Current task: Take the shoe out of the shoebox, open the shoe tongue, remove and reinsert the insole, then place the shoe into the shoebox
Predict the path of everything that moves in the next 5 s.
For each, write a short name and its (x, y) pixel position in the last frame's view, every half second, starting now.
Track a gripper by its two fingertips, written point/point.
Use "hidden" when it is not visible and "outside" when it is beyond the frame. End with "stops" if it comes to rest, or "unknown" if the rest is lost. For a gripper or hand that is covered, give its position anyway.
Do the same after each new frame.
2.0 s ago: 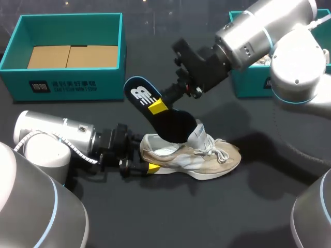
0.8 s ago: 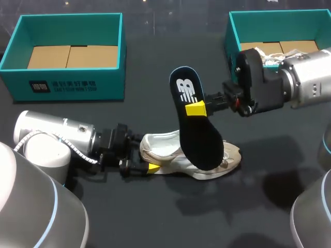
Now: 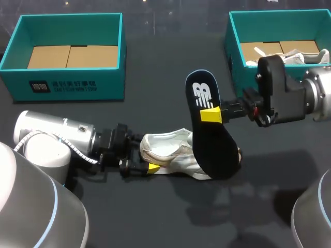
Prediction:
black and blue insole: (211, 127) (215, 133) (217, 135) stops
robot's left gripper: (160, 147)/(159, 167) (160, 147)/(159, 167) (158, 146)/(157, 169) (148, 144)/(147, 166) (143, 136)/(143, 159) (146, 129)/(146, 153) (152, 127)/(152, 151) (159, 123)/(159, 147) (174, 120)/(175, 143) (179, 131)/(180, 144) (180, 138)/(180, 139)
robot's right gripper: (200, 116)/(199, 115) (204, 122)/(204, 121) (206, 124)/(205, 123) stops

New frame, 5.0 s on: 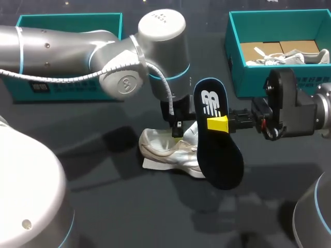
beige and white sneaker: (188, 153) (179, 148) (173, 147) (172, 148) (173, 157) (175, 165) (176, 164) (178, 164) stops
robot's left gripper: (180, 138)/(180, 139) (176, 130)/(176, 131) (174, 129)/(173, 129) (173, 129)/(172, 129) (176, 141)/(175, 141) (181, 148)/(179, 148) (185, 149)/(184, 149) (199, 143)/(183, 144) (206, 110)/(179, 119) (193, 100)/(169, 114) (197, 81)/(179, 98)

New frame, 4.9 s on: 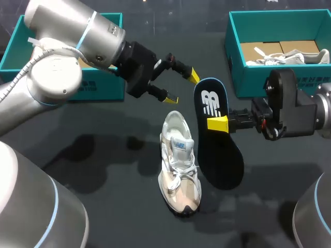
black and blue insole: (217, 135) (227, 122) (237, 110) (237, 108) (237, 105) (234, 95) (226, 92) (215, 95) (211, 97) (208, 99) (207, 100)
robot's left gripper: (197, 83)/(178, 100) (190, 73)/(180, 92) (184, 70)/(179, 91) (183, 70)/(178, 91) (184, 70)/(179, 91) (183, 70)/(178, 91) (190, 74)/(186, 95) (199, 77)/(194, 97) (202, 84)/(200, 94) (206, 86)/(204, 92) (207, 90)/(207, 92)
robot's right gripper: (206, 124)/(206, 123) (222, 108)/(222, 107) (226, 91)/(226, 91) (229, 85)/(228, 85) (227, 85)/(227, 86) (223, 69)/(223, 70) (210, 67)/(210, 68) (203, 70)/(203, 71) (197, 72)/(197, 74) (196, 73)/(196, 75) (195, 74)/(195, 76)

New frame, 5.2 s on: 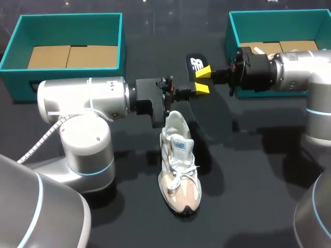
black and blue insole: (207, 100) (201, 96) (188, 103) (181, 106) (179, 100) (168, 85) (160, 71) (155, 64) (152, 64) (152, 76) (151, 90)
robot's left gripper: (208, 91)/(208, 92) (201, 90)/(201, 91) (186, 95)/(186, 96) (179, 99)/(179, 100) (177, 92)/(177, 94) (167, 86)/(167, 88) (159, 78)/(159, 80) (155, 74)/(155, 76) (154, 72)/(154, 72) (154, 78)/(154, 78) (155, 87)/(155, 86)
robot's right gripper: (195, 75)/(195, 77) (204, 70)/(202, 87) (216, 72)/(212, 95) stops

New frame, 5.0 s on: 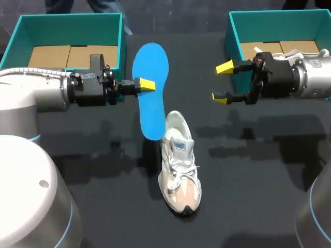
black and blue insole: (151, 90) (154, 102) (162, 106) (169, 106) stops
robot's left gripper: (155, 87)/(155, 86) (158, 97)/(158, 95) (165, 101)/(165, 99) (172, 100)/(172, 98) stops
robot's right gripper: (216, 72)/(212, 95) (216, 73)/(213, 95) (217, 71)/(219, 92) (214, 67)/(224, 87) (201, 60)/(222, 77) (184, 61)/(214, 71) (172, 65)/(206, 70) (153, 65)/(190, 67) (141, 66)/(178, 64) (137, 60)/(175, 58) (156, 55)/(193, 59)

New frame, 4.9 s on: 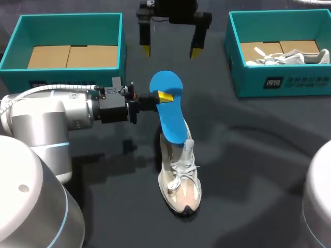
black and blue insole: (169, 106) (169, 106) (169, 106) (169, 105) (167, 100) (164, 92) (160, 74) (160, 69) (155, 64) (153, 69) (152, 79)
robot's left gripper: (172, 100)/(172, 98) (172, 100)/(172, 98) (172, 100)/(172, 98) (172, 100)/(172, 98) (172, 99)/(172, 98) (167, 88)/(167, 87) (163, 77)/(163, 77) (163, 75)/(162, 76) (159, 76)/(159, 77) (160, 79)/(160, 81) (155, 84)/(155, 86)
robot's right gripper: (150, 55)/(188, 58) (173, 56)/(208, 65) (186, 65)/(215, 79) (190, 69)/(209, 90) (196, 69)/(204, 94) (199, 70)/(203, 96) stops

